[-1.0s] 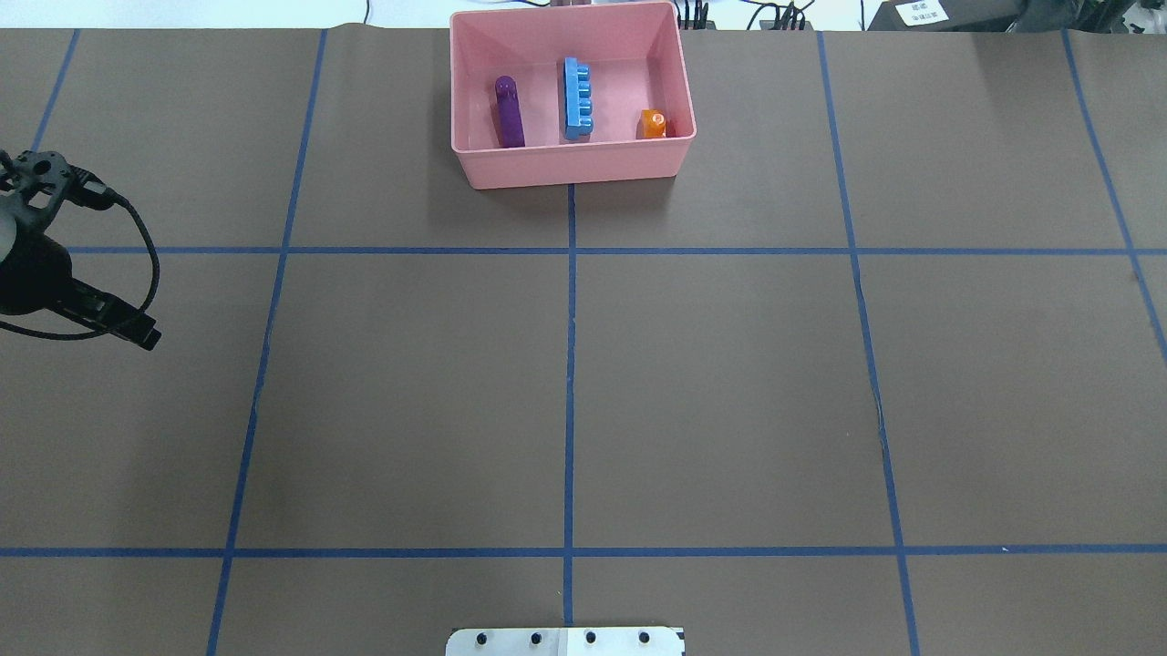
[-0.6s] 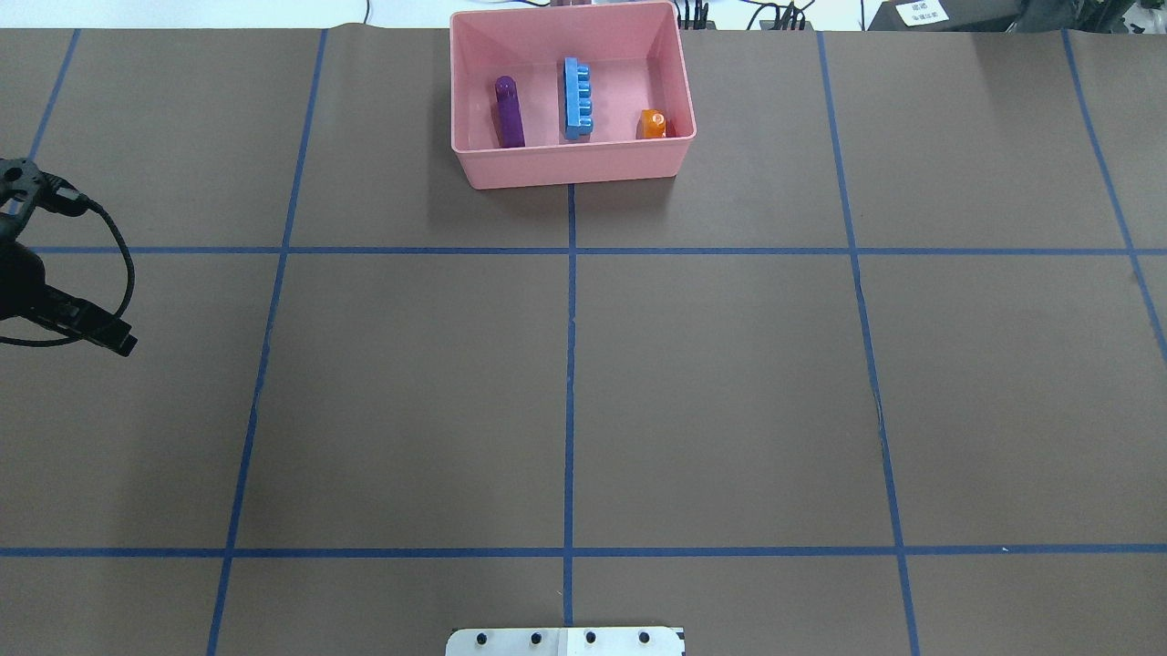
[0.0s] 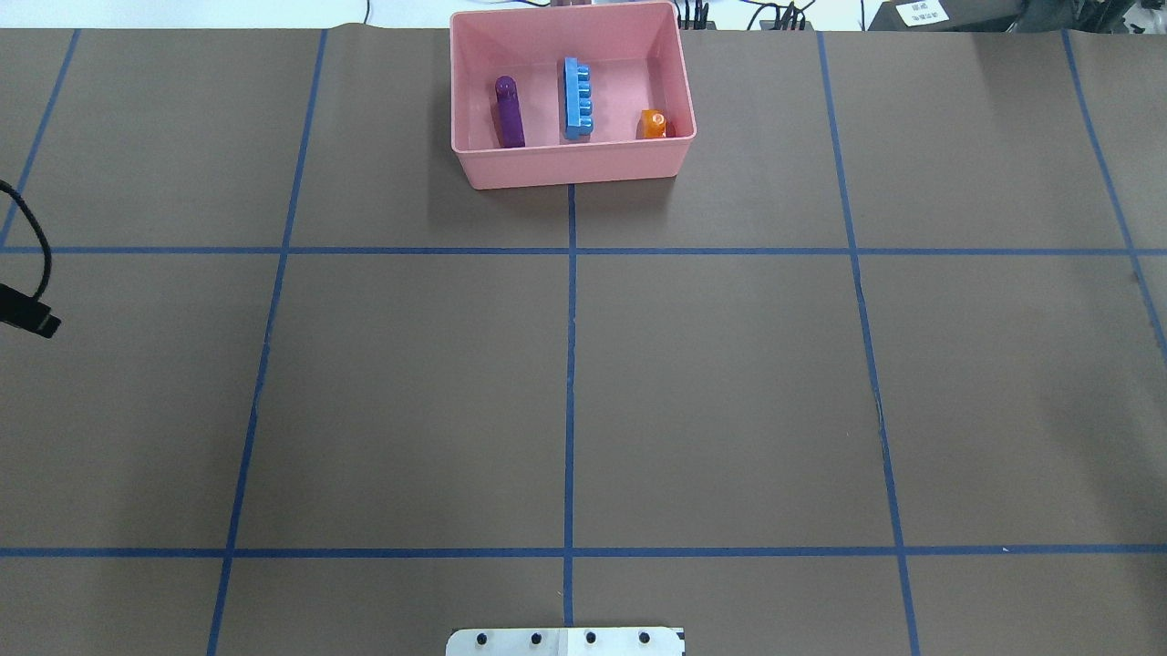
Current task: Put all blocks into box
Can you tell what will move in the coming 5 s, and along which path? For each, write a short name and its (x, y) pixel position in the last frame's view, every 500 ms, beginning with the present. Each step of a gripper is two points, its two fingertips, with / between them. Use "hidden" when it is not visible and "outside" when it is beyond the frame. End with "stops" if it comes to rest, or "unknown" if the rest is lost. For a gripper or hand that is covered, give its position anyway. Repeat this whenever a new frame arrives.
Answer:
green block: hidden hidden (1035, 150) (866, 112) (730, 88) (633, 77) hidden (591, 137) stops
robot's left gripper: outside/(15, 327) outside outside outside outside outside outside outside outside outside outside
robot's right gripper: outside outside (1019, 134)/(1048, 130) (845, 94)/(873, 93) (702, 61)/(728, 62) (625, 57)/(649, 60) (597, 86)/(622, 88) (583, 71)/(647, 77) (698, 70)/(767, 73) (882, 94)/(951, 93) (1111, 175)/outside

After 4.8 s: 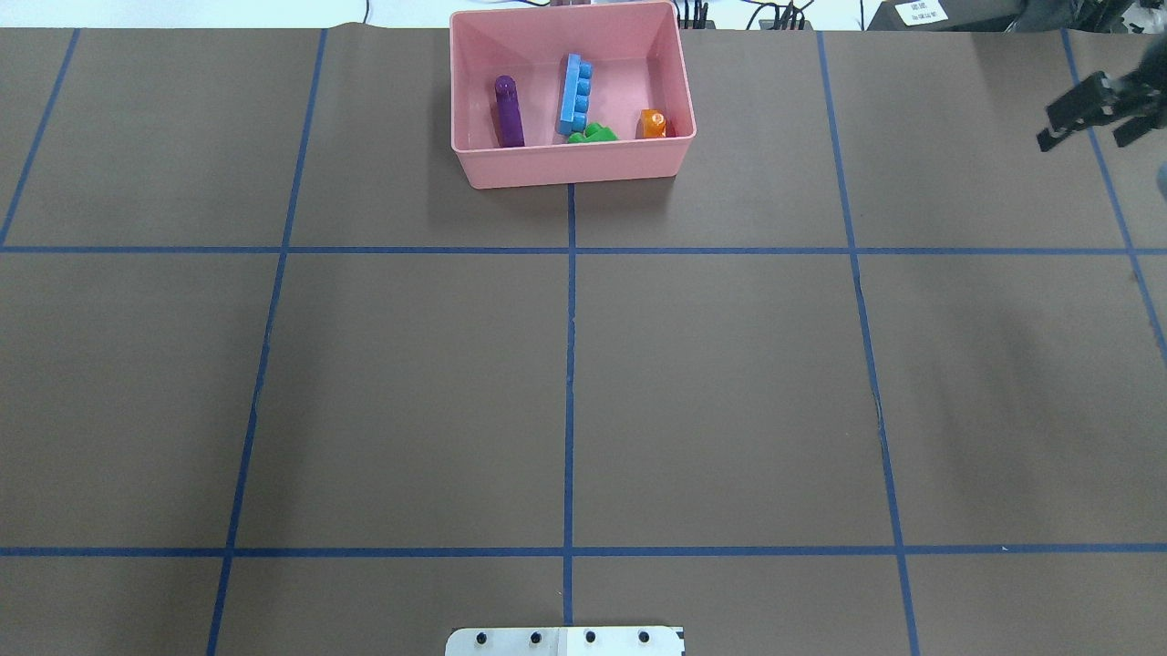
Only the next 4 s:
robot's right gripper: (1039, 143)/(1110, 139) outside outside outside outside outside outside stops

